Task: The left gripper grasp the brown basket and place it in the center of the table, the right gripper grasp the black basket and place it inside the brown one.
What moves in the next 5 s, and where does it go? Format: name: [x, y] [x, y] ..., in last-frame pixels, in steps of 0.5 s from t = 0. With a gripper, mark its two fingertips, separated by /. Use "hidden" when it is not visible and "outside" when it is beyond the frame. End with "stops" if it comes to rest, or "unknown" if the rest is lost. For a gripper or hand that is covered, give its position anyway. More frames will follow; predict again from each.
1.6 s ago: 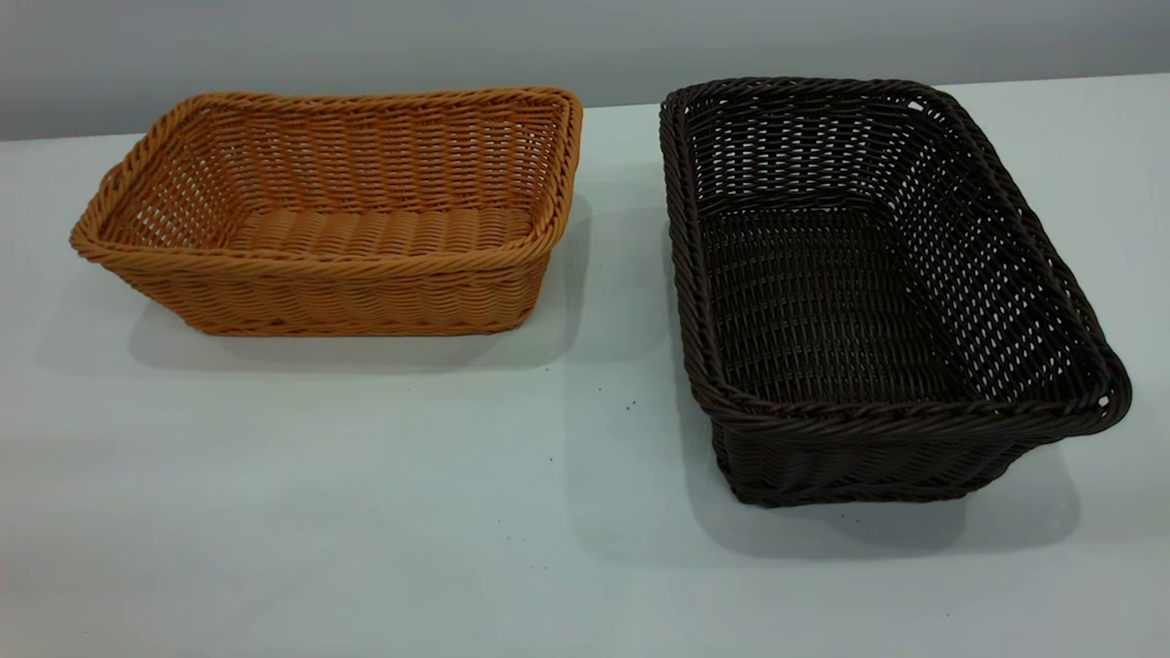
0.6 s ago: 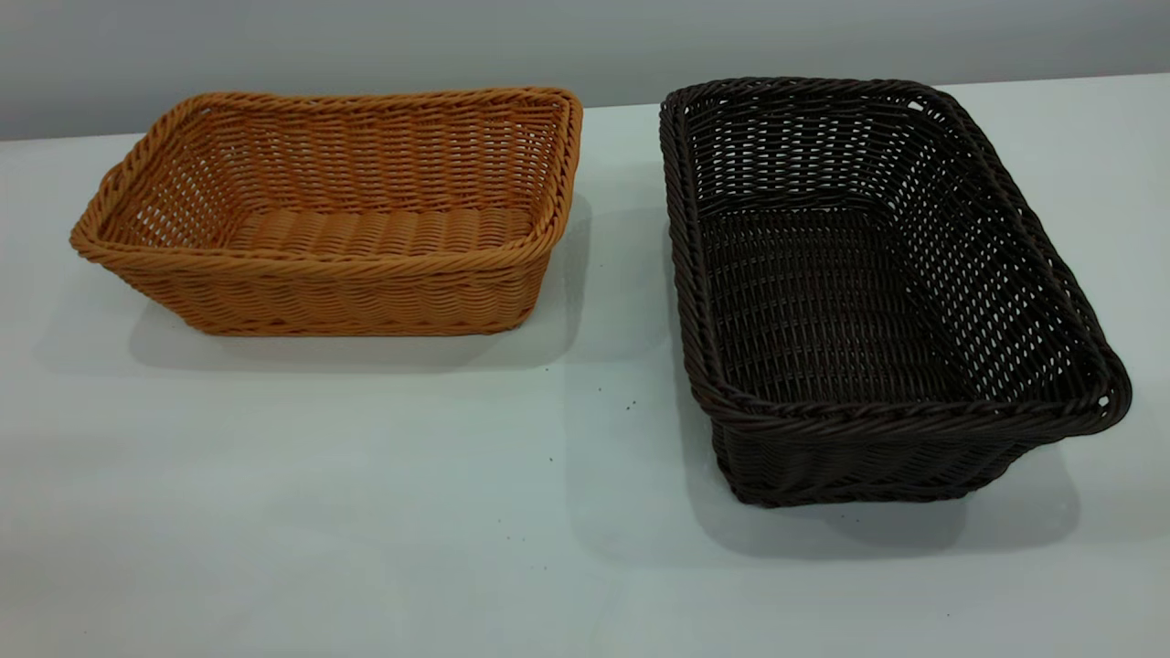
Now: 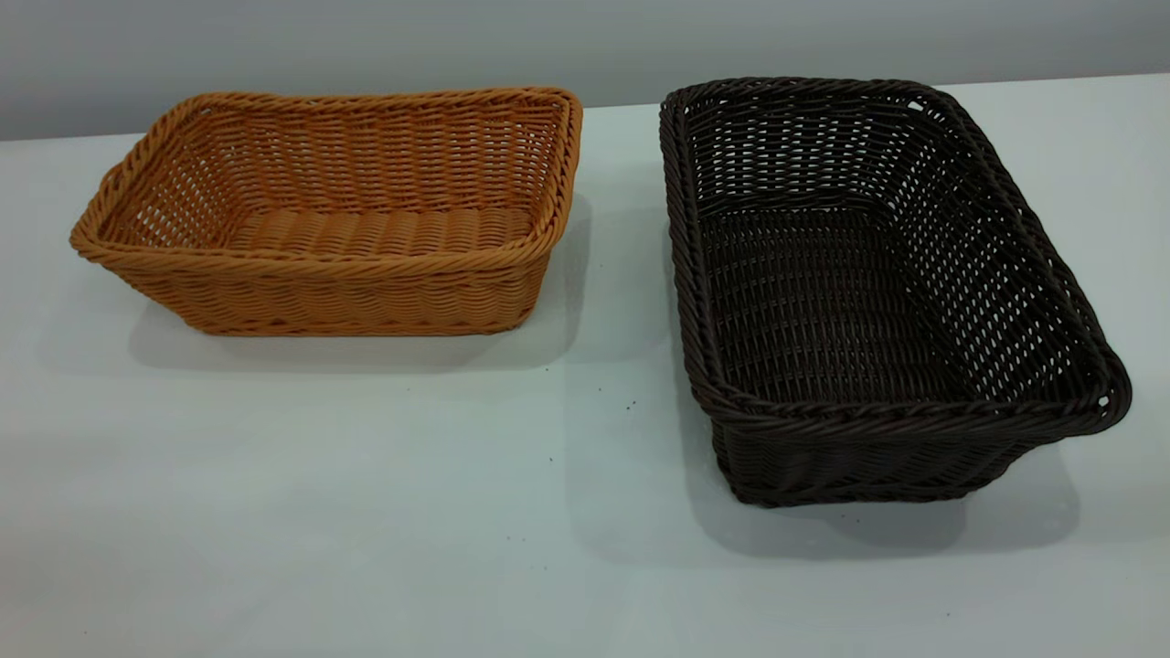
robot's left gripper: outside outside outside outside outside outside outside outside [190, 166]/[231, 226] [238, 143]/[291, 195] [289, 144]/[338, 203]
robot's right gripper: outside outside outside outside outside outside outside outside outside outside [999, 147]/[1037, 300]

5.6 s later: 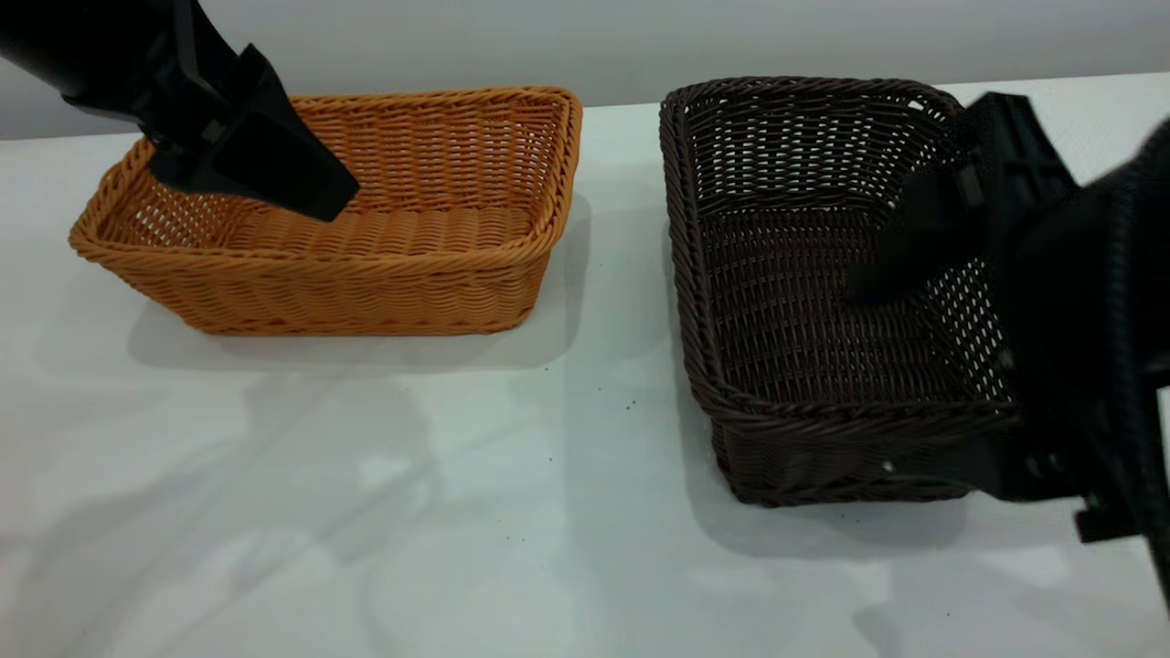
black wicker basket: [868, 291] [868, 291] [868, 291] [868, 287] [870, 283] [868, 278] [851, 280] [843, 279] [856, 266] [840, 224] [821, 180]
robot's left gripper: [290, 144]/[339, 202] [290, 146]/[339, 204] [292, 155]/[340, 212] [293, 162]/[341, 217] [294, 162]/[342, 216] [298, 159]/[347, 212] [291, 147]/[333, 213] [276, 279]/[289, 361] [297, 210]/[307, 292] [326, 231]/[322, 307] [332, 287]/[330, 303]
robot's right gripper: [862, 325]/[900, 453] [885, 362]/[918, 479] [861, 385]/[894, 494] [865, 378]/[885, 476] [877, 440]/[895, 512] [874, 485]/[883, 521] [847, 457]/[858, 491] [852, 418]/[866, 451] [868, 407]/[884, 439] [892, 390]/[910, 420] [862, 342]/[873, 360]

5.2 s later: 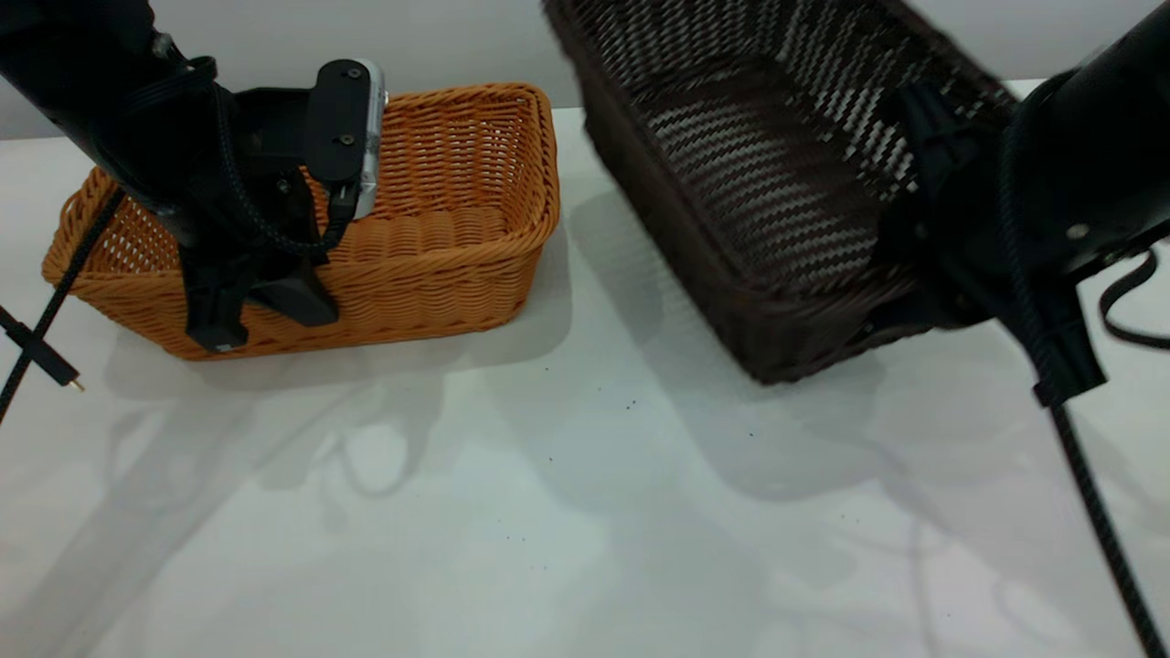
brown wicker basket: [313, 221] [358, 253] [475, 299] [540, 332] [533, 350] [522, 356] stops
black wicker basket: [812, 159] [873, 116] [897, 55] [893, 22] [887, 16] [883, 15] [870, 15] [771, 2] [622, 87] [558, 137] [538, 165]
robot's left gripper: [328, 310]/[326, 321] [345, 364]/[343, 375] [501, 427]/[498, 440] [574, 479]/[571, 493] [528, 502]/[525, 516] [527, 485]/[515, 555] [541, 344]/[535, 447] outside outside stops
robot's right gripper: [869, 308]/[879, 327] [944, 241]/[955, 260] [992, 199]/[1002, 218] [976, 134]/[987, 153] [980, 134]/[990, 152] [978, 135]/[989, 153] [975, 133]/[986, 151] [925, 12]/[939, 28] [920, 58]/[938, 69] [750, 177]/[768, 186] [798, 204]/[817, 210]

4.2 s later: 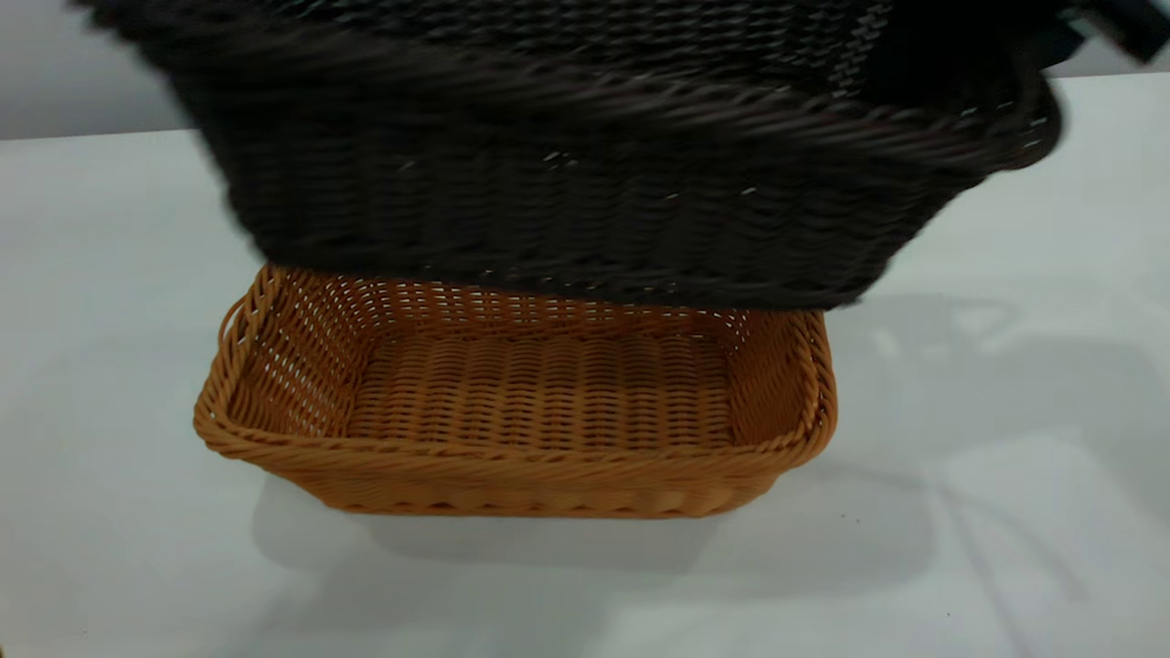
brown wicker basket: [521, 356] [521, 356] [521, 356] [521, 356] [521, 356] [519, 356] [516, 355] [535, 367] [566, 365] [566, 356] [549, 344]
black wicker basket: [572, 119] [552, 146] [531, 174] [515, 198] [501, 221] [505, 247] [509, 280] [526, 307] [562, 306] [562, 292] [545, 269]
robot's right gripper: [879, 128]/[898, 139] [744, 186]/[762, 195] [791, 209]/[811, 216] [731, 218]/[752, 224] [766, 232]/[787, 236] [760, 280]/[780, 284] [757, 288]/[776, 292] [770, 310]/[825, 315] [751, 316]/[860, 323] [765, 314]/[877, 320] [701, 173]/[809, 189]

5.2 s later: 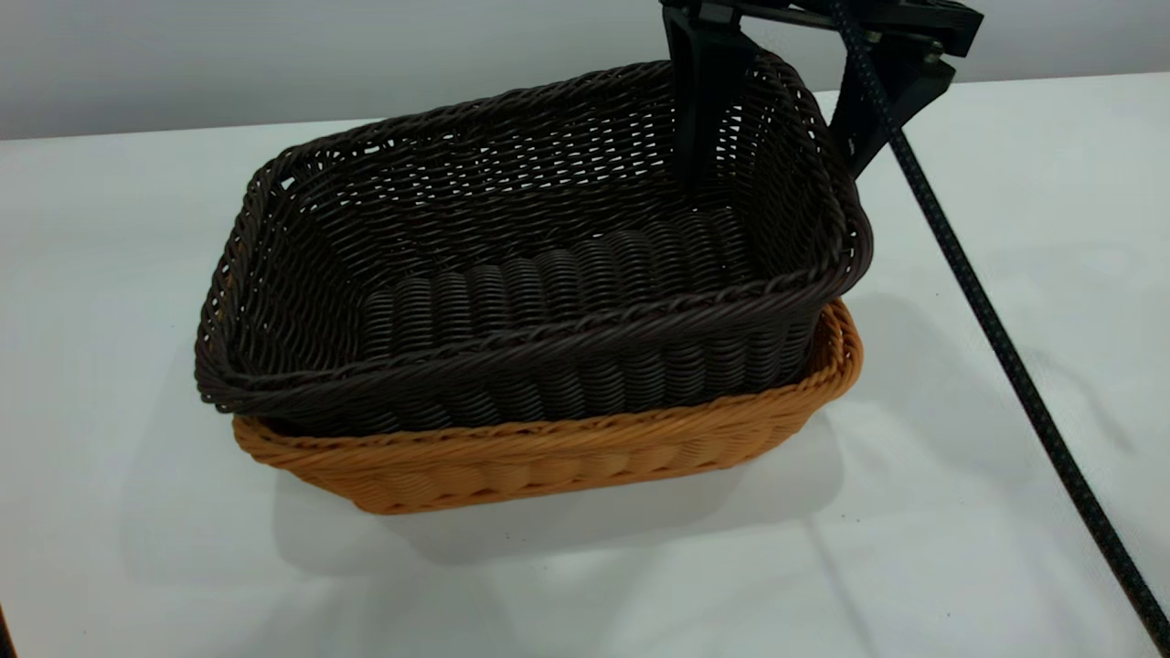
robot's right gripper: [712, 177]/[819, 189] [791, 191]/[900, 183] [759, 170]/[859, 172] [757, 44]/[855, 50] outside outside outside stops

